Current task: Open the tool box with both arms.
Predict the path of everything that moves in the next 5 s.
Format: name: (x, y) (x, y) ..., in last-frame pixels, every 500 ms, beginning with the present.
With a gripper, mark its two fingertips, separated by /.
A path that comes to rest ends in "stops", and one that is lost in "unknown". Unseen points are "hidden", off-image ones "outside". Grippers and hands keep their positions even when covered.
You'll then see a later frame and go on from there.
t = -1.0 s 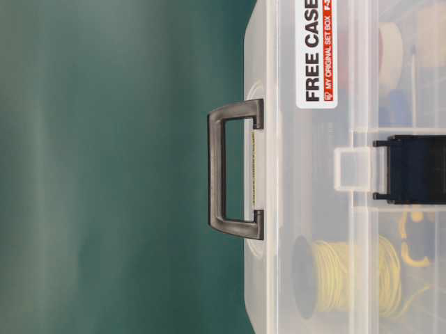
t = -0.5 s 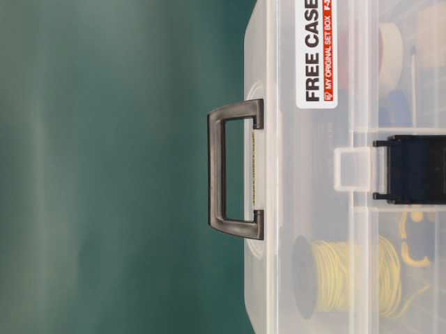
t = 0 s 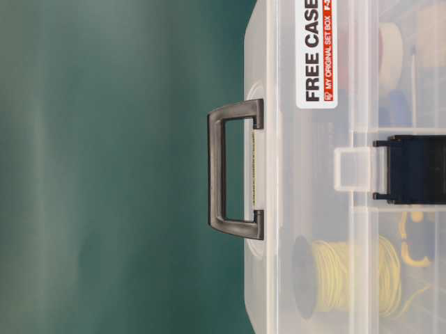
translucent plastic toolbox lid: (300, 168) (300, 168) (300, 168) (299, 168) (291, 168) (259, 167) (245, 167) (231, 167) (221, 168) (216, 169) (216, 170)

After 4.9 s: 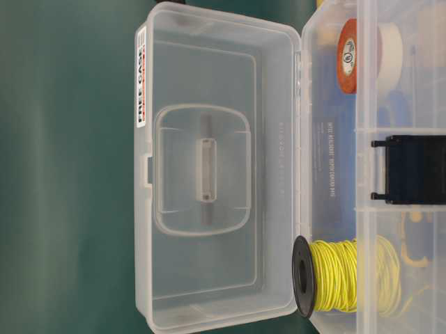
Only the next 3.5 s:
translucent plastic toolbox lid: (215, 170) (218, 170) (232, 170) (244, 170) stops
right gripper: (177, 17)/(184, 14) (183, 31)/(190, 28) (189, 30)/(196, 26) outside (193, 1)/(197, 0) outside outside outside

